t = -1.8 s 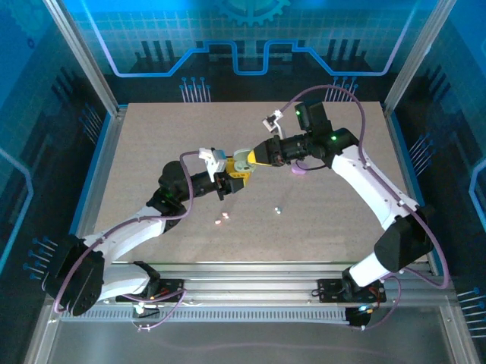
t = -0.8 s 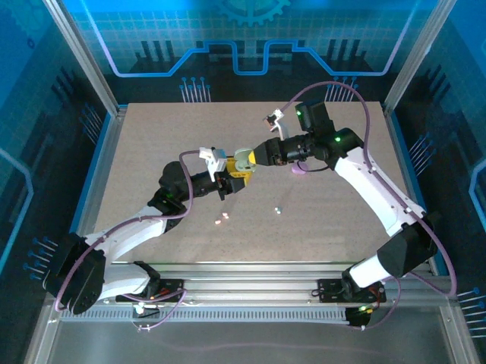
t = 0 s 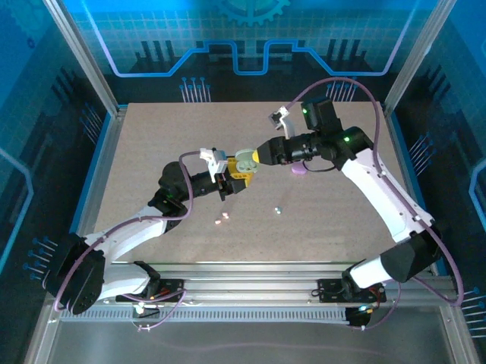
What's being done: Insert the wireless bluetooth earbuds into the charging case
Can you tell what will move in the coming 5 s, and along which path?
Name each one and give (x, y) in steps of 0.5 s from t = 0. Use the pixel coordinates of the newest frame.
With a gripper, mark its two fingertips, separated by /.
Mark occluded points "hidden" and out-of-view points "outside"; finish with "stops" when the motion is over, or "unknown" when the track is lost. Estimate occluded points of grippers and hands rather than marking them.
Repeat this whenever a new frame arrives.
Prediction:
robot's right gripper: (254, 158)/(260, 157) (289, 164)/(296, 164) (269, 208)/(277, 209) (267, 211)/(275, 212) (268, 212)/(277, 212) (273, 214)/(282, 214) (275, 215)/(285, 215) (274, 215)/(285, 215) (278, 213)/(289, 213) (279, 207)/(289, 206) (280, 207)/(287, 207)

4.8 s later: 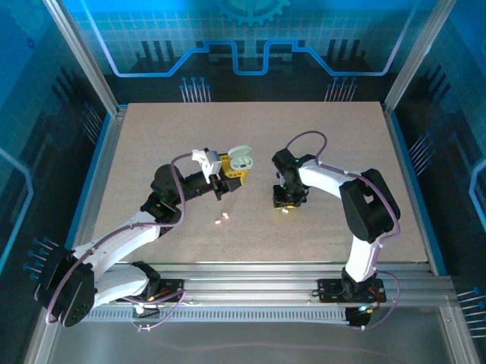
mint green earbud: (286, 210) (286, 210) (286, 210) (286, 210) (284, 207) (278, 192) (267, 169) (258, 165) (250, 165) (246, 165) (245, 165)
robot's left gripper: (242, 160)/(247, 170) (242, 160)/(247, 170) (242, 160)/(247, 170) (242, 160)/(247, 170) (242, 160)/(247, 170) (240, 158)/(246, 167) (240, 156)/(246, 164) (247, 160)/(253, 169) stops
robot's right gripper: (279, 206)/(287, 206) (281, 208)/(286, 207) (282, 207)/(286, 207) (280, 208)/(286, 207) (282, 208)/(286, 208) (278, 180)/(282, 181) (263, 163)/(265, 165) (258, 159)/(259, 161) (249, 161)/(251, 162) (246, 161)/(249, 161) (244, 161)/(248, 162)

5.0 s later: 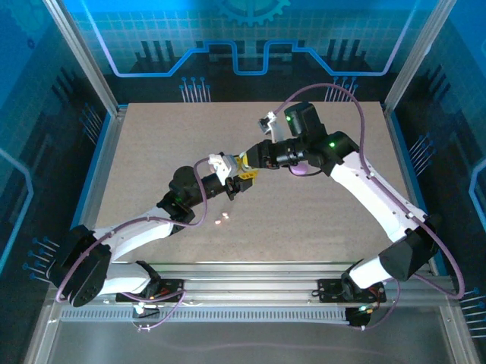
robot's right gripper: (244, 162)/(248, 162) (243, 160)/(247, 160) (243, 160)/(248, 160) (242, 160)/(248, 160) (243, 160)/(249, 160) (245, 159)/(252, 158) (257, 152)/(266, 150) (256, 142)/(267, 144) (252, 154)/(263, 156) (259, 164)/(267, 168) (255, 164)/(257, 167)

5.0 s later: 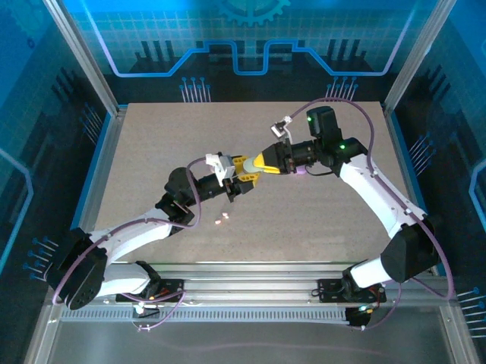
mint green charging case: (254, 165) (254, 165) (263, 164) (271, 167) (277, 181) (282, 182) (288, 183) (290, 184) (290, 184) hidden hidden
robot's left gripper: (255, 163)/(259, 173) (254, 162)/(260, 173) (250, 160)/(261, 177) (240, 156)/(255, 176) (224, 151)/(247, 168) (213, 151)/(237, 159) (214, 152)/(237, 161) (197, 154)/(222, 155) (172, 164)/(196, 156) (169, 168)/(193, 159) (169, 168)/(193, 158)
robot's right gripper: (255, 164)/(257, 167) (256, 164)/(258, 167) (262, 161)/(264, 164) (275, 161)/(278, 165) (279, 179)/(283, 182) (286, 180)/(290, 183) (292, 179)/(301, 185) (275, 163)/(288, 165) (223, 172)/(237, 165) (212, 179)/(224, 169) (215, 178)/(224, 169)

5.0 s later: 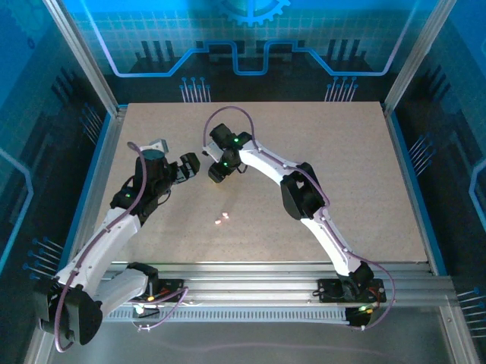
robot's left gripper: (169, 168)/(193, 158) (163, 165)/(186, 154) (179, 159)/(198, 152) (226, 152)/(241, 153) (244, 156)/(254, 157) (249, 154)/(252, 153) (251, 152)/(253, 149) (251, 150)/(253, 148) (250, 151)/(255, 147) (239, 157)/(248, 169) (245, 166)/(249, 180)
robot's right gripper: (215, 178)/(224, 169) (215, 176)/(221, 171) (239, 163)/(245, 157) (255, 171)/(260, 163) (253, 169)/(258, 161) (256, 174)/(265, 158) (259, 164)/(269, 148) (257, 162)/(263, 150) (256, 162)/(261, 153) (254, 168)/(256, 159) (254, 177)/(254, 167)

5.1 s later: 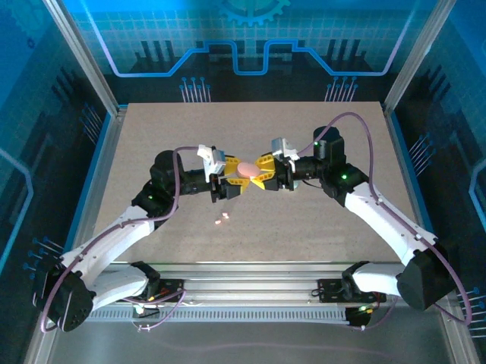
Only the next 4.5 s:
pink charging case: (248, 170) (248, 170) (249, 170) (249, 170) (249, 169) (248, 168) (248, 169) (241, 161) (226, 151) (218, 150)
robot's left gripper: (245, 167)/(249, 181) (247, 169)/(250, 182) (248, 169)/(250, 179) (247, 169)/(250, 179) (247, 169)/(250, 179) (247, 169)/(249, 179) (248, 173)/(251, 183) (240, 163)/(245, 172) (221, 151)/(229, 160) (216, 152)/(224, 161)
robot's right gripper: (254, 178)/(254, 168) (254, 179)/(254, 169) (254, 179)/(254, 166) (255, 179)/(256, 165) (256, 178)/(257, 164) (256, 173)/(259, 158) (258, 165)/(263, 149) (270, 145)/(281, 132) (264, 164)/(273, 163) (231, 200)/(239, 198)

